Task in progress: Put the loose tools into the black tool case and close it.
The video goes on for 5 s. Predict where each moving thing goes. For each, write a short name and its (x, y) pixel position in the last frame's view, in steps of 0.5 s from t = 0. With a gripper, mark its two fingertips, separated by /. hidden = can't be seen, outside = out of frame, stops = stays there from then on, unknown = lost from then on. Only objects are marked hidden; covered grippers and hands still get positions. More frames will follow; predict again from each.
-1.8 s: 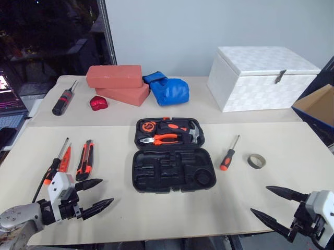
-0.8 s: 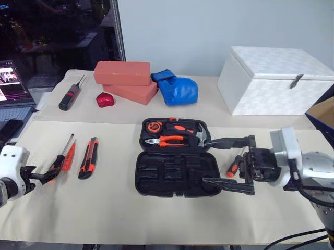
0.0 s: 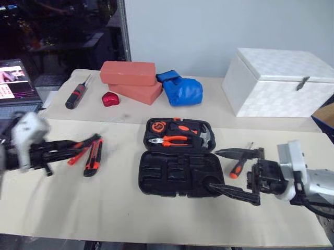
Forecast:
black and orange screwdriver: (97, 137) (163, 152) (170, 157) stops
black and orange screwdriver: (241, 162) (237, 160) (240, 161) (239, 160) (239, 161) (239, 161) (240, 161) (242, 162) (247, 163) (249, 164) (225, 157)
left gripper: (79, 143)/(83, 149) (148, 151)/(149, 155) (157, 155)/(158, 161) (163, 152)/(164, 155) (166, 153)/(167, 156) (170, 153)/(172, 165) (175, 153)/(177, 174) (173, 154)/(176, 179) (162, 155)/(165, 181) (156, 156)/(160, 183) (150, 159)/(154, 185)
right gripper: (214, 153)/(209, 185) (255, 169)/(243, 196) (256, 168)/(242, 194) (254, 166)/(240, 191) (250, 158)/(233, 181) (245, 159)/(234, 174) (240, 160)/(235, 168) (240, 158)/(235, 162) (248, 154)/(236, 158) (251, 157)/(239, 160) (229, 155)/(224, 160)

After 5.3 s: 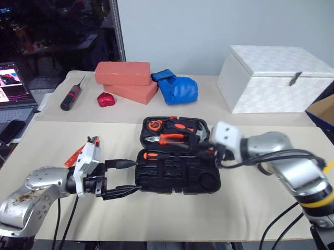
black and orange screwdriver: (192, 147) (188, 163) (188, 167) (187, 166) (186, 165) (188, 167) stops
orange voltage tester pen: (77, 154) (78, 154) (79, 153) (79, 153) (77, 154) (78, 153) (85, 153) (118, 159) (150, 166) (163, 168) (161, 169)
left gripper: (138, 164)/(141, 187) (133, 165)/(137, 189) (132, 166)/(136, 189) (121, 160)/(128, 178) (85, 143)/(103, 150) (68, 142)/(82, 149) (84, 152)/(88, 156) (116, 157)/(118, 163) (148, 162)/(149, 169) (162, 162)/(162, 170) (164, 155)/(164, 163)
right gripper: (198, 144)/(196, 153) (195, 159)/(193, 166) (194, 158)/(192, 168) (186, 159)/(184, 163) (184, 146)/(182, 156) (190, 143)/(183, 170) (196, 145)/(189, 173) (214, 149)/(206, 178) (232, 152)/(223, 182) (238, 153)/(229, 183) (237, 153)/(228, 183)

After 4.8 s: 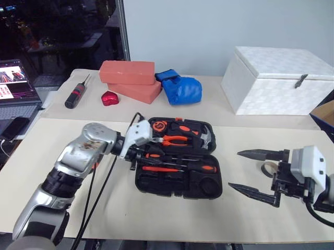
orange and black utility knife: (96, 155) (96, 155) (96, 156) (95, 156) (98, 154) (138, 167) (170, 179) (174, 183) (172, 184) stops
left gripper: (164, 153)/(163, 163) (165, 158)/(165, 163) (144, 153)/(148, 158) (111, 136)/(122, 142) (98, 146)/(109, 152) (132, 163)/(136, 175) (162, 172)/(164, 188) (163, 177)/(164, 191) (164, 177)/(165, 189) (172, 172)/(172, 178) (171, 182)/(172, 187)
right gripper: (237, 153)/(228, 183) (236, 153)/(227, 182) (231, 153)/(223, 182) (227, 151)/(218, 181) (223, 151)/(215, 181) (232, 157)/(223, 186) (247, 165)/(240, 196) (242, 161)/(237, 193) (241, 161)/(237, 193) (243, 162)/(238, 193) (246, 165)/(242, 197)

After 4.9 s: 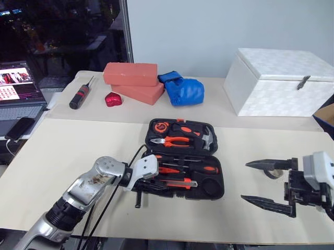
roll of black tape: (273, 171) (272, 170) (273, 170) (273, 171) (272, 170) (260, 172) (231, 177) (214, 184) (212, 188) stops
left gripper: (168, 183)/(169, 189) (181, 175)/(182, 180) (174, 175)/(176, 179) (173, 164)/(175, 175) (184, 153)/(188, 177) (183, 155)/(187, 182) (168, 161)/(170, 189) (159, 159)/(161, 185) (153, 147)/(159, 167) (154, 132)/(157, 142) (151, 127)/(151, 132)
right gripper: (245, 165)/(241, 196) (251, 168)/(245, 200) (250, 168)/(244, 200) (260, 165)/(247, 188) (273, 166)/(259, 178) (262, 171)/(252, 180) (231, 176)/(225, 185) (212, 178)/(207, 188) (207, 169)/(204, 180) (210, 149)/(209, 156) (213, 136)/(213, 139)

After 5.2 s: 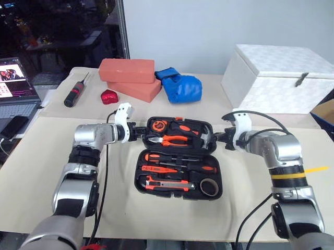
black tool case: (178, 160) (176, 142) (176, 148) (177, 156) (176, 159) (177, 160) (176, 159) (175, 159) (177, 160) (175, 155) (175, 149)
black and orange screwdriver: (171, 158) (168, 148) (165, 153) (167, 156) (169, 156) (170, 156) (170, 156) (169, 156) (171, 157) (169, 155) (168, 153)
black and orange screwdriver: (190, 167) (187, 155) (185, 165) (186, 171) (188, 169) (189, 170) (188, 169) (188, 169) (189, 170) (188, 165) (187, 160)
orange voltage tester pen: (161, 169) (160, 158) (155, 163) (155, 165) (157, 163) stops
orange and black utility knife: (168, 184) (166, 171) (158, 178) (156, 180) (159, 179) (160, 179) (160, 179) (159, 179) (161, 180) (162, 178) (165, 177)
roll of black tape: (209, 187) (207, 171) (198, 186) (196, 194) (199, 192) (200, 194) (199, 193) (199, 193) (200, 194) (203, 186) (205, 179)
left gripper: (147, 129)/(148, 133) (142, 117)/(142, 121) (128, 128)/(129, 134) (108, 144)/(116, 156) (139, 127)/(144, 135) (162, 121)/(161, 125) (171, 118)/(170, 123) (163, 114)/(162, 118) (156, 122)/(154, 126) (148, 122)/(147, 126) (148, 123)/(150, 126)
right gripper: (213, 135)/(212, 138) (210, 120)/(212, 126) (223, 141)/(221, 145) (231, 163)/(226, 167) (226, 149)/(220, 153) (220, 141)/(217, 145) (224, 139)/(222, 145) (219, 142)/(216, 147) (221, 143)/(220, 147) (214, 135)/(214, 139) (211, 127)/(211, 132)

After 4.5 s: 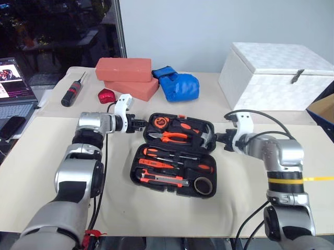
black tool case: (175, 155) (175, 149) (175, 144) (175, 142) (176, 138) (171, 146) (168, 149) (165, 141) (164, 133) stops
black and orange screwdriver: (169, 155) (168, 153) (167, 151) (166, 149) (168, 141) hidden hidden hidden hidden hidden hidden
black and orange screwdriver: (188, 165) (187, 160) (186, 156) (185, 154) (185, 149) hidden hidden hidden hidden hidden hidden
orange voltage tester pen: (158, 164) (159, 164) (160, 163) (159, 161) (158, 148) hidden hidden hidden hidden hidden hidden
orange and black utility knife: (162, 178) (165, 177) (168, 176) (166, 174) (161, 160) hidden hidden hidden hidden hidden hidden
roll of black tape: (203, 186) (205, 179) (208, 172) (206, 171) (200, 167) hidden hidden hidden hidden hidden hidden
left gripper: (148, 122)/(147, 126) (148, 123)/(150, 126) (149, 124)/(153, 127) (138, 120)/(138, 123) (140, 116)/(140, 119) (138, 134)/(139, 137) (139, 150)/(141, 154) (147, 151)/(149, 155) (158, 139)/(160, 144) (158, 138)/(161, 148) (159, 140)/(161, 150)
right gripper: (214, 135)/(214, 139) (211, 127)/(211, 132) (207, 119)/(209, 124) (207, 118)/(208, 122) (220, 128)/(218, 132) (208, 146)/(205, 151) (195, 158)/(192, 165) (195, 153)/(190, 158) (194, 147)/(184, 155) (184, 144)/(172, 152) (182, 147)/(172, 151)

